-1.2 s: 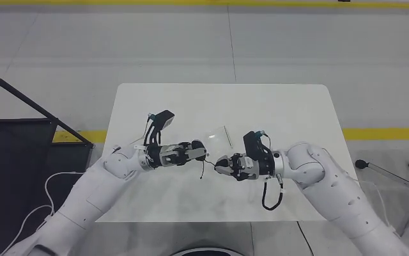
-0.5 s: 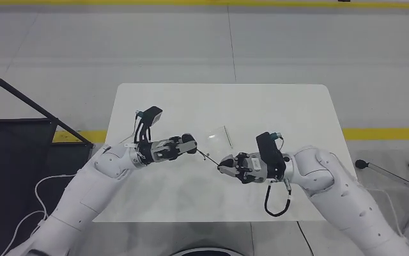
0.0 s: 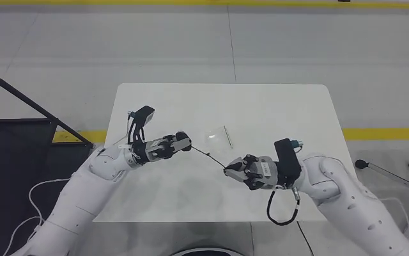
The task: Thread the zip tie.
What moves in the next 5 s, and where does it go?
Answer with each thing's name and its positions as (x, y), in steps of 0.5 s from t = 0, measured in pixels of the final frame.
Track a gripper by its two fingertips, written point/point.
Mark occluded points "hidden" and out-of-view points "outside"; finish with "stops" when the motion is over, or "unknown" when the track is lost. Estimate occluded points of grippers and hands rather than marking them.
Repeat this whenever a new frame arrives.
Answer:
thin black zip tie: (208, 156) (226, 158) (224, 141) (223, 132) (228, 134) (224, 135) (220, 135) (217, 133) (216, 132) (217, 134) (218, 137)
black round spool: (183, 141) (181, 141) (180, 137) (178, 136) (175, 130) (173, 129) stops
robot's left gripper: (192, 139)/(191, 139) (190, 139)/(189, 139) (187, 132)/(183, 145) (184, 131)/(180, 152) (181, 125)/(178, 140) (178, 123)/(174, 136) stops
robot's right gripper: (224, 171)/(224, 170) (234, 182)/(234, 181) (233, 157)/(233, 157) (234, 148)/(234, 147) (245, 148)/(245, 148) (245, 150)/(245, 150) (236, 142)/(236, 142) (231, 141)/(231, 141) (229, 144)/(229, 135) (229, 145)/(231, 130) (248, 155)/(281, 123)

